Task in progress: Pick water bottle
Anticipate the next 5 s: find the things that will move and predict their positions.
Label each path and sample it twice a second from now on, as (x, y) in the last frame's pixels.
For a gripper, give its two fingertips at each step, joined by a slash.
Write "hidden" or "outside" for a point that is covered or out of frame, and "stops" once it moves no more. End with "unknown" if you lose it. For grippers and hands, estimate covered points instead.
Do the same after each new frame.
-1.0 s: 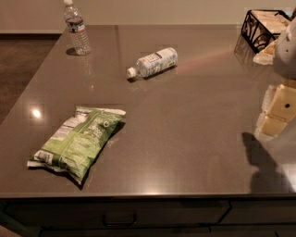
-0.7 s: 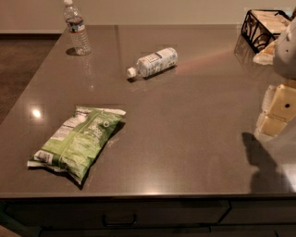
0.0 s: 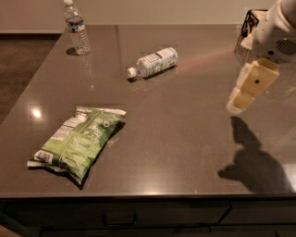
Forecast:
robot gripper: (233, 110)/(243, 44) (203, 89)/(227, 35) (179, 75)/(209, 28) (161, 68)/(193, 26) (144, 62)/(179, 24) (135, 57)/(172, 22) (127, 52)/(165, 20) (122, 51)/(160, 20) (111, 47)/(148, 19) (100, 42)/(135, 17) (91, 37)/(125, 16)

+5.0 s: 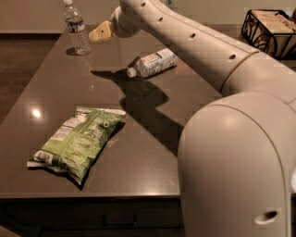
clear water bottle with red and blue label: (77, 29) (77, 29) (77, 29) (77, 29) (77, 29) (77, 29) (77, 29) (77, 27) (78, 23) (77, 15) (79, 12)
robot gripper: (91, 37)/(125, 16) (79, 34)/(115, 16) (70, 36)/(106, 18) (65, 37)/(98, 19) (61, 36)/(92, 19) (57, 35)/(88, 19) (59, 31)/(84, 21) (64, 25)/(81, 21) (68, 18)/(82, 16) (67, 9)/(82, 6) (68, 5)/(84, 2)

